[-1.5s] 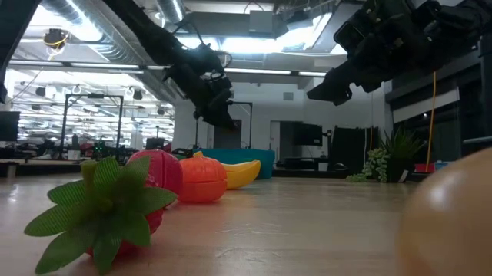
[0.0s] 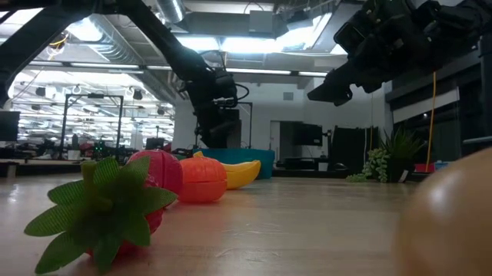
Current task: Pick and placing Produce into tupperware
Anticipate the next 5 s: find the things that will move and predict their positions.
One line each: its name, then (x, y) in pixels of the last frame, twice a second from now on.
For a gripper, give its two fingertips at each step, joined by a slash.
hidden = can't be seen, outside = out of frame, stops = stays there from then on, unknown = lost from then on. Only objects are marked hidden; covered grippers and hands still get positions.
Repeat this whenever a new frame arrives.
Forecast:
robot's left gripper: (221, 158)/(225, 159) (223, 156)/(227, 158) (234, 113)/(237, 111) (213, 88)/(213, 83) (200, 96)/(197, 90) (202, 91)/(198, 85) (213, 89)/(210, 82) (225, 122)/(223, 118) (228, 149)/(227, 146) (225, 157)/(226, 154) (227, 175)/(229, 174)

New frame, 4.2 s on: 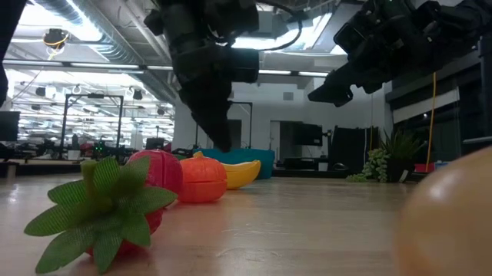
yellow toy banana: (228, 173) (232, 176) (233, 177) (233, 177) (233, 176) (232, 177) (231, 177) (229, 177) (224, 176) (222, 150) (221, 102)
robot's left gripper: (226, 151)/(226, 149) (226, 170)/(227, 169) (227, 175)/(228, 174) (228, 174)/(229, 173) (227, 176)/(229, 175) (228, 176)/(230, 173) (227, 175)/(229, 173) (223, 191)/(226, 194) (222, 193)/(223, 194) (223, 160)/(221, 160) (221, 111)/(220, 111)
robot's right gripper: (326, 82)/(308, 98) (327, 83)/(309, 99) (328, 85)/(310, 101) (328, 85)/(310, 101) (328, 85)/(310, 101) (328, 85)/(310, 101) (329, 87)/(311, 103) (329, 87)/(311, 103) (329, 87)/(311, 103) (331, 91)/(312, 106) (329, 99)/(311, 113)

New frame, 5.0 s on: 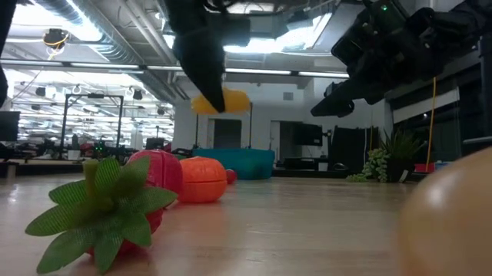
yellow toy banana: (221, 102) (198, 101) (203, 86) (214, 59) (214, 65) (205, 82) (205, 91) (213, 94) (220, 96) (220, 95) (216, 90)
robot's left gripper: (221, 111)/(220, 111) (197, 112)/(197, 110) (215, 90)/(213, 84) (225, 62)/(223, 55) (225, 68)/(224, 63) (214, 83)/(219, 81) (206, 94)/(212, 93) (205, 103)/(211, 102) (224, 108)/(229, 109) (228, 98)/(232, 98) (217, 97)/(220, 96)
robot's right gripper: (329, 99)/(311, 113) (327, 98)/(309, 112) (323, 90)/(306, 106) (322, 89)/(305, 104) (322, 89)/(305, 104) (322, 89)/(305, 104) (317, 94)/(303, 107) (314, 87)/(300, 101) (315, 89)/(301, 103) (318, 96)/(304, 109) (318, 95)/(304, 108)

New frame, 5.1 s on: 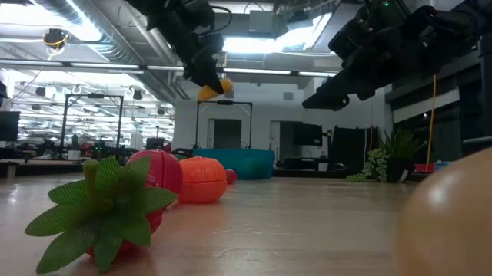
yellow toy banana: (215, 89) (214, 114) (228, 126) (227, 129) (227, 132) (227, 139) (226, 148) hidden hidden hidden hidden
robot's left gripper: (218, 95)/(221, 94) (218, 120)/(220, 120) (229, 132)/(231, 132) (227, 139)/(227, 138) (228, 139)/(228, 138) (227, 141)/(226, 141) (226, 157)/(225, 157) (225, 157)/(223, 157) (225, 156)/(223, 158) (231, 134)/(230, 132) (230, 102)/(228, 93)

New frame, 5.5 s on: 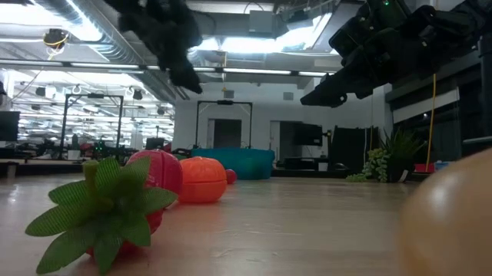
small round red berry: (229, 176) (229, 176) (229, 176) (229, 176) (229, 176) (229, 176) (240, 177) (254, 177) (283, 176) (309, 176) (325, 177)
small toy strawberry: hidden hidden hidden hidden hidden hidden hidden (251, 174) (260, 174) (268, 174) (269, 174)
robot's left gripper: (201, 92)/(198, 84) (173, 75)/(164, 64) (169, 77)/(156, 66) (178, 92)/(164, 88) (197, 114)/(179, 118) (199, 143)/(180, 148) (201, 149)/(184, 153) (197, 168)/(183, 171) (197, 173)/(183, 176) (197, 178)/(183, 180) (199, 181)/(187, 183)
robot's right gripper: (315, 91)/(300, 102) (312, 86)/(299, 99) (312, 85)/(299, 100) (312, 84)/(299, 100) (313, 86)/(301, 102) (315, 89)/(302, 105) (317, 93)/(304, 109) stops

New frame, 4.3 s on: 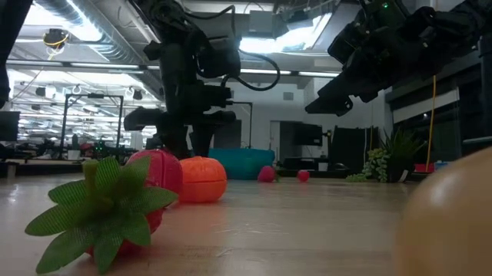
green toy pea pod: hidden hidden (207, 176) (214, 176) (214, 176) (209, 147) (202, 105) (201, 82) (202, 72) (203, 65) (202, 75)
small round red berry: (303, 176) (319, 177) (326, 177) stops
robot's left gripper: (197, 175)/(184, 177) (196, 181)/(183, 183) (202, 186)/(190, 188) (206, 192)/(195, 194) (209, 189)/(199, 192) (203, 151)/(196, 153) (205, 102)/(199, 101) (177, 103)/(172, 101) (194, 90)/(189, 89) (207, 72)/(204, 70) (201, 67)/(198, 63)

